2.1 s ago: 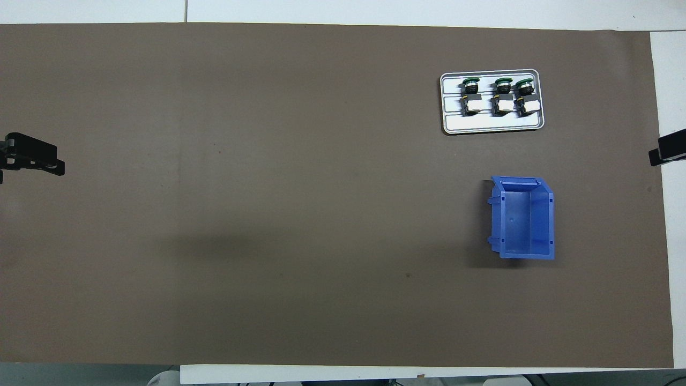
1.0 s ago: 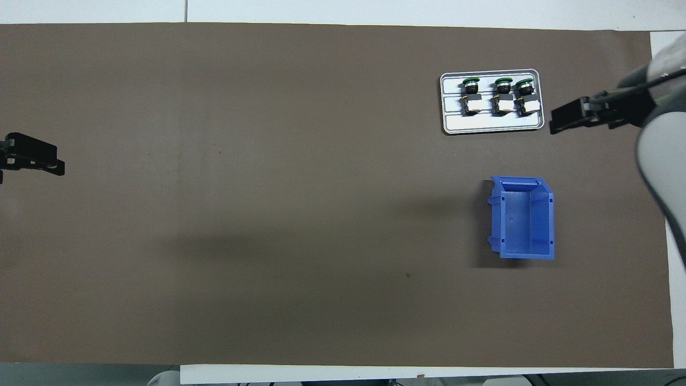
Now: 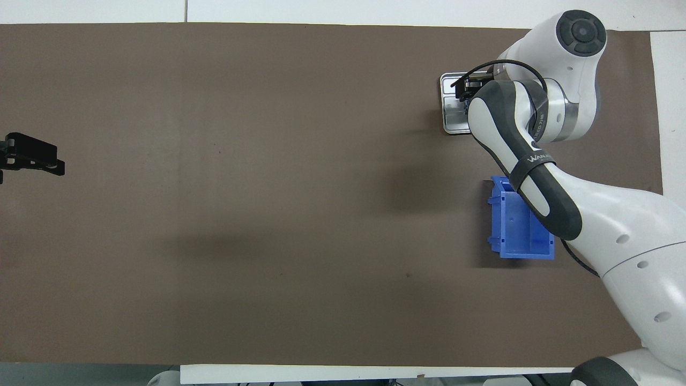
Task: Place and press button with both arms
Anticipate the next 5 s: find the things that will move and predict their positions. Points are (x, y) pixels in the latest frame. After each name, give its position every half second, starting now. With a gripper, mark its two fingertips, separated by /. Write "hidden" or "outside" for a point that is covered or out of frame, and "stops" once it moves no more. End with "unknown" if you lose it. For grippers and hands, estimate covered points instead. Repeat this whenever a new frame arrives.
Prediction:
green-capped push button: (472, 96) (472, 96) (472, 96) (473, 89) hidden hidden hidden hidden (301, 190) stops
robot's left gripper: (56, 168)/outside (56, 168)/outside (56, 169)/outside (51, 169)/outside (51, 169)/outside (51, 169)/outside (48, 169)/outside (50, 168)/outside (60, 169)/(1, 185) (140, 171)/(88, 197) (216, 170)/(183, 209)
robot's right gripper: (494, 98)/(462, 99) (486, 102)/(459, 103) (479, 104)/(463, 105) (460, 113)/(442, 111) (364, 161)/(349, 151) (314, 184)/(310, 168) (298, 198)/(297, 182) (321, 178)/(316, 136) (479, 149)/(451, 102) (646, 155)/(587, 127) (680, 173)/(622, 166)

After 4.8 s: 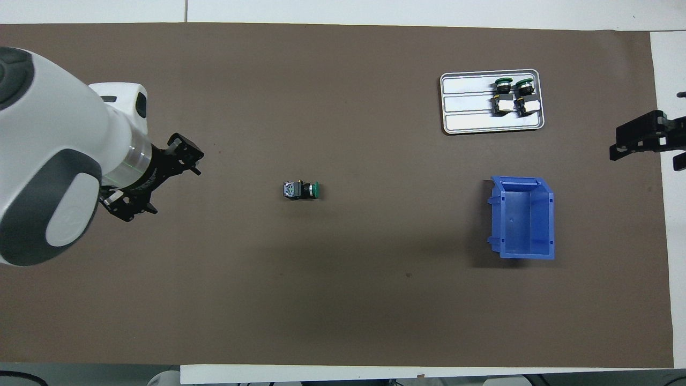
green-capped push button: (301, 190) (301, 190) (301, 190) (301, 190) (301, 190) (301, 190) (300, 189) (299, 187) (304, 178) (311, 162) (306, 151)
robot's left gripper: (193, 170)/(153, 206) (258, 167)/(239, 208) (289, 161)/(280, 199) (301, 165)/(297, 202) (301, 170)/(301, 205) (304, 175)/(303, 202) (306, 182)/(306, 196) (304, 179)/(304, 192) (305, 169)/(305, 183) (314, 153)/(315, 167) (306, 139)/(308, 153)
robot's right gripper: (675, 165)/(616, 156) (666, 175)/(608, 172) (661, 172)/(602, 171) stops

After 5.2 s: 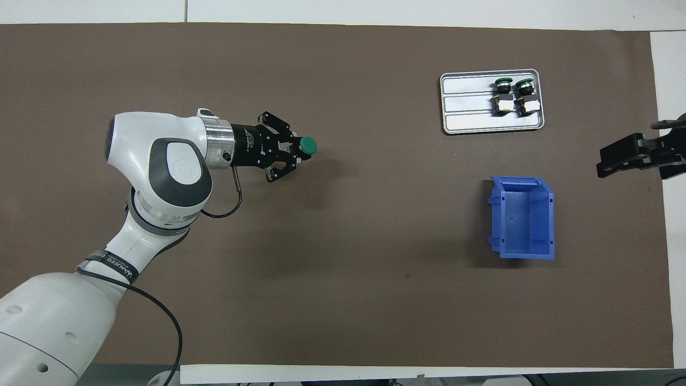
green-capped push button: (303, 147) (298, 152) (301, 157) (305, 161) (305, 165) (305, 168) stops
robot's left gripper: (304, 139)/(306, 153) (298, 145)/(300, 159) (295, 144)/(297, 159) (306, 151)/(309, 164) (312, 156)/(314, 169) (311, 160)/(314, 174) (309, 157)/(313, 177) (304, 150)/(310, 179) (298, 145)/(306, 184) (286, 146)/(288, 187) (268, 146)/(257, 185)

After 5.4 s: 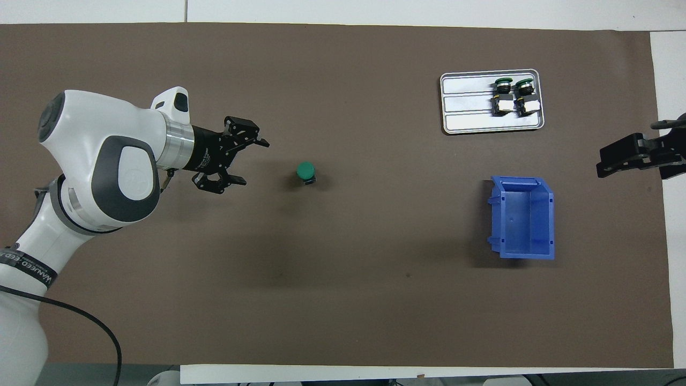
robot's left gripper: (263, 143)/(242, 178) (281, 148)/(256, 165) (293, 159)/(288, 161) (301, 162)/(301, 162) (305, 167)/(305, 167) (305, 169)/(304, 170) (305, 168)/(304, 168) (281, 145)/(277, 147) (210, 111)/(174, 134) (118, 132)/(71, 149) (69, 156)/(9, 168)
robot's right gripper: (661, 173)/(601, 171) (661, 173)/(601, 171) (660, 173)/(602, 171) (661, 173)/(601, 171) (661, 173)/(601, 171) (661, 173)/(601, 171) (661, 173)/(601, 171) (660, 173)/(602, 171) (662, 174)/(603, 173) (557, 156)/(501, 164) (367, 159)/(319, 164)

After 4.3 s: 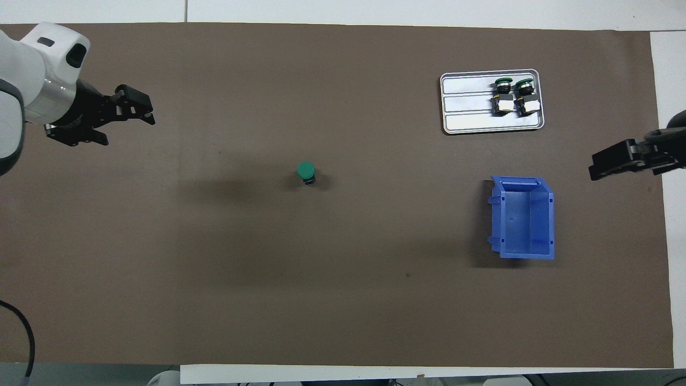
green-capped push button: (307, 173) (307, 173) (307, 173) hidden hidden hidden (522, 178) (542, 204) (531, 212) (524, 212) (524, 212)
robot's left gripper: (147, 119)/(103, 139) (84, 148)/(28, 160) (62, 168)/(1, 179) (61, 169)/(0, 180) (52, 175)/outside (45, 176)/outside (45, 176)/outside (37, 180)/outside (20, 189)/outside (23, 185)/outside (29, 185)/outside
robot's right gripper: (644, 165)/(586, 171) (434, 155)/(381, 160) (330, 169)/(287, 176) (325, 171)/(289, 179) (318, 173)/(305, 176) (404, 143)/(389, 145) (541, 193)/(525, 194) (546, 214)/(531, 214) (534, 222)/(520, 222) (527, 221)/(513, 221) (529, 221)/(514, 221)

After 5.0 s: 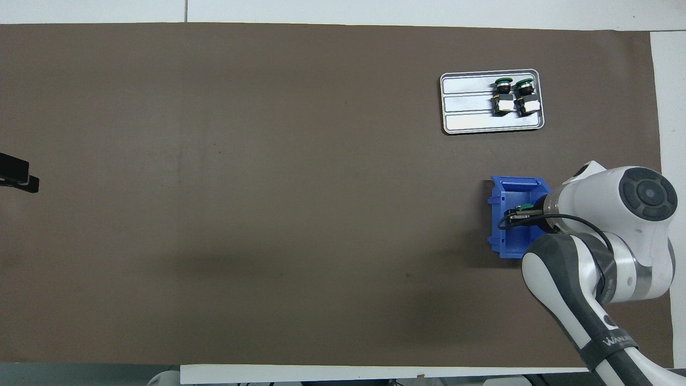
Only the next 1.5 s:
robot's right gripper: (529, 221)/(513, 221) (534, 219)/(511, 220) (574, 198)/(531, 198) (663, 169)/(601, 169)

